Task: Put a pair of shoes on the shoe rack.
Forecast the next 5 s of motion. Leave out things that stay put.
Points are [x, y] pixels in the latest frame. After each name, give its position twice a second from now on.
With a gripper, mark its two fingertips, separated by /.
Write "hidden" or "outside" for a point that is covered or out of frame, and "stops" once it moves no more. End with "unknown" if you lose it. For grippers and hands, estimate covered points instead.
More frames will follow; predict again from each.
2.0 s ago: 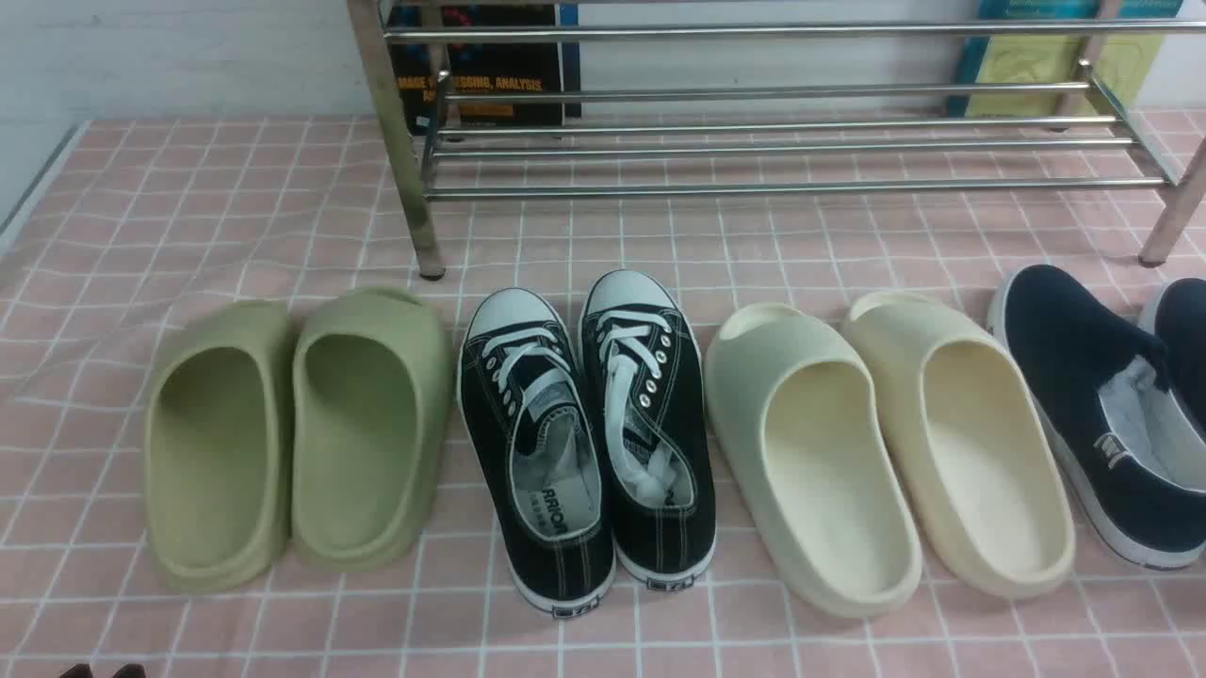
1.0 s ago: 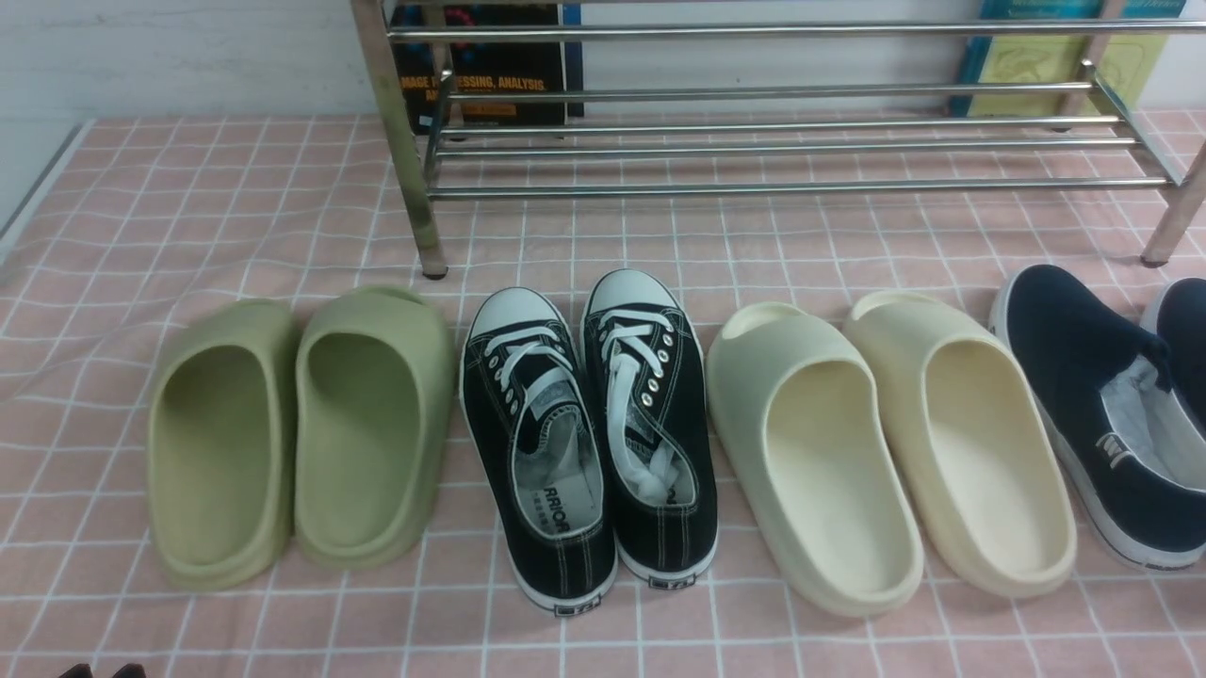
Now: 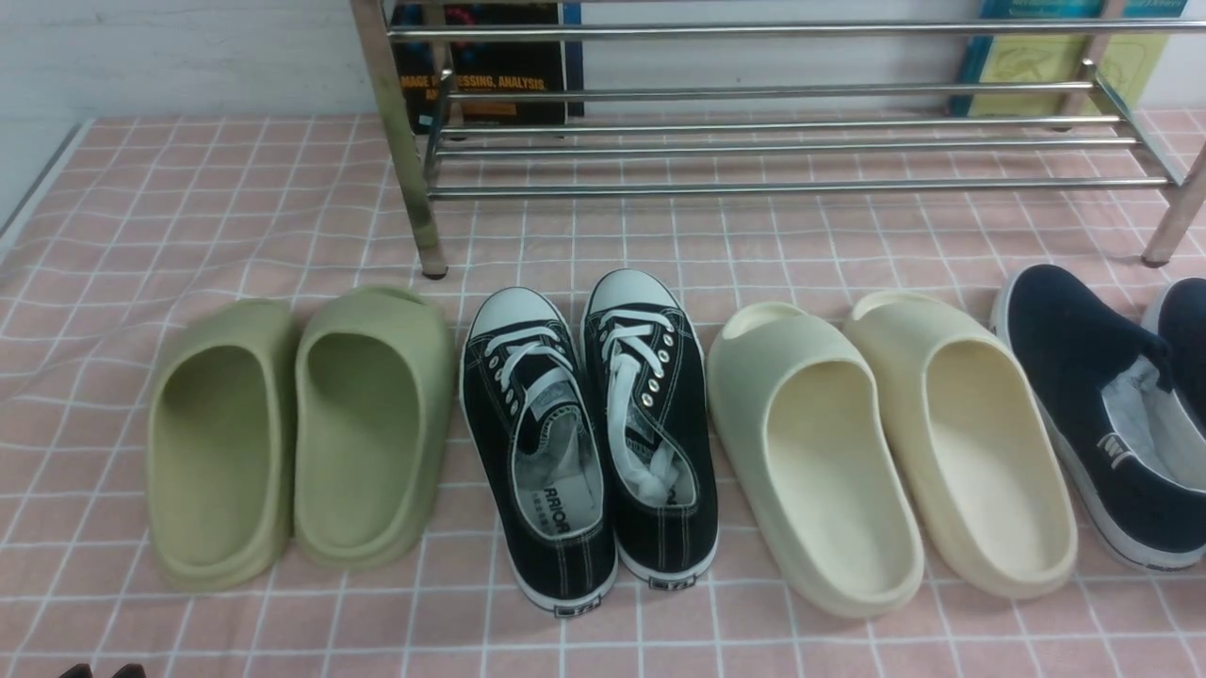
navy canvas shoe: [1108, 414] [1108, 414] [1108, 414] [1079, 357] [1031, 261] [982, 165] [957, 128] stops
navy canvas shoe: [1191, 388] [1191, 388] [1191, 388] [1191, 388] [1191, 388] [1191, 388] [1191, 388] [1191, 388] [1191, 388] [1187, 373] [1159, 266]
right gripper: outside outside [1087, 480]/[1053, 420] [1056, 419]/[1021, 366] [1004, 317]/[967, 277] [952, 214]/[913, 188] [925, 171]/[899, 141] [1068, 160]/[1036, 98] [1200, 426]/[1172, 369] [1156, 412]/[1143, 384] [1177, 293]/[1153, 260]

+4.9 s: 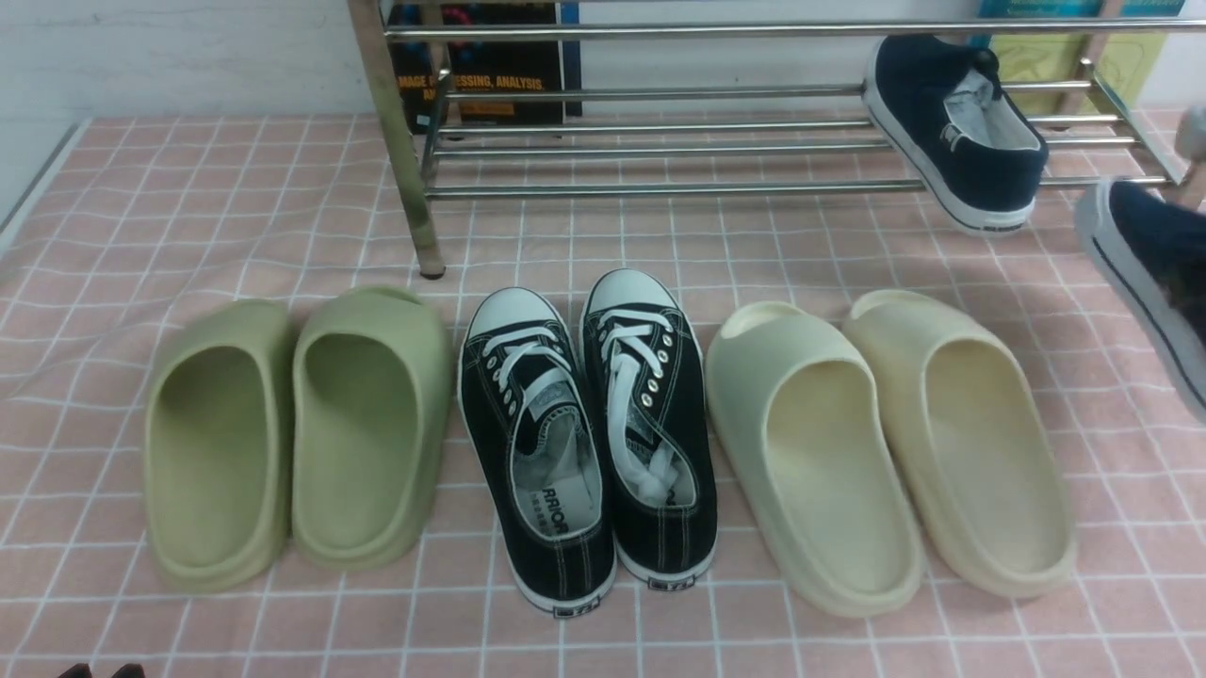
navy canvas shoe: [1172, 298] [1108, 137] [1093, 128] [1077, 116] [1085, 109] [1063, 111] stops
right gripper: [1199, 328]/[1172, 292] [1093, 153]/[1078, 134] [1059, 166]/[1044, 145] [1046, 163]/[1031, 143] [1053, 147]/[1036, 128] [1029, 158]/[1010, 141] [1043, 144]/[1015, 119] [1096, 118]/[1068, 91] [1164, 238]/[1128, 179] [1074, 207]/[1065, 152] [1018, 177]/[1022, 128]

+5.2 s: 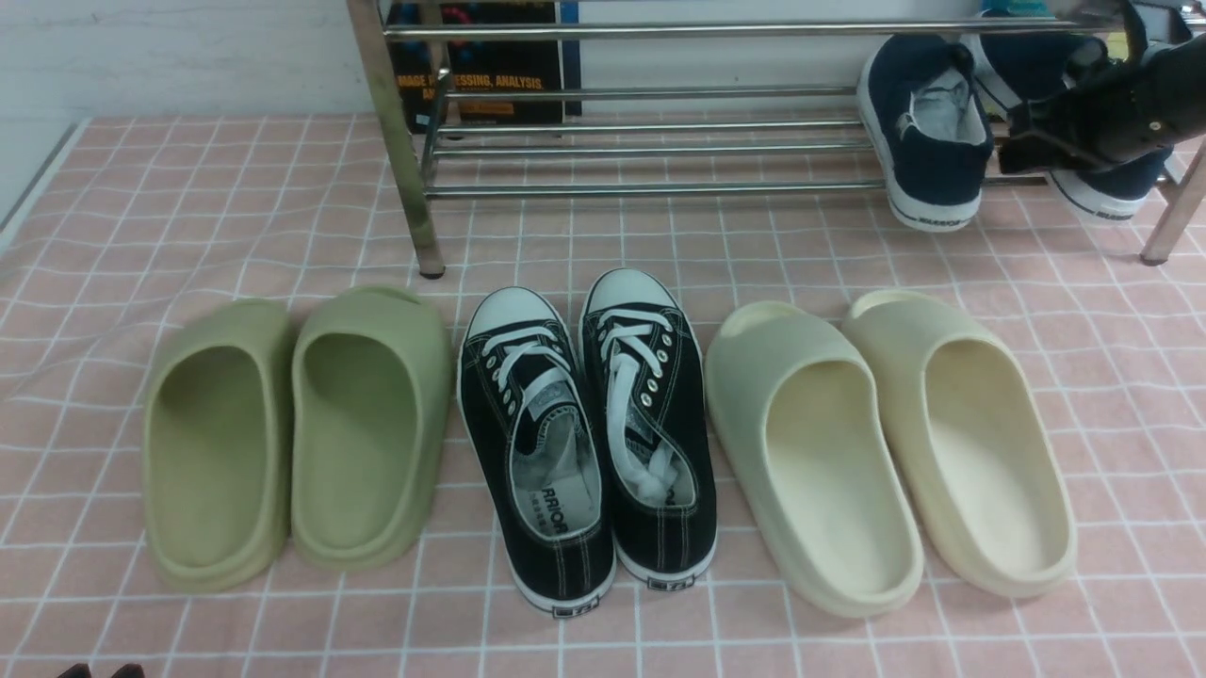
right gripper: [1004, 166]/[1010, 119] [1110, 117]/[1099, 83] [1084, 126]/[1069, 94] [1057, 136]/[1039, 106] [1036, 143]/[1016, 115] outside outside outside outside outside outside

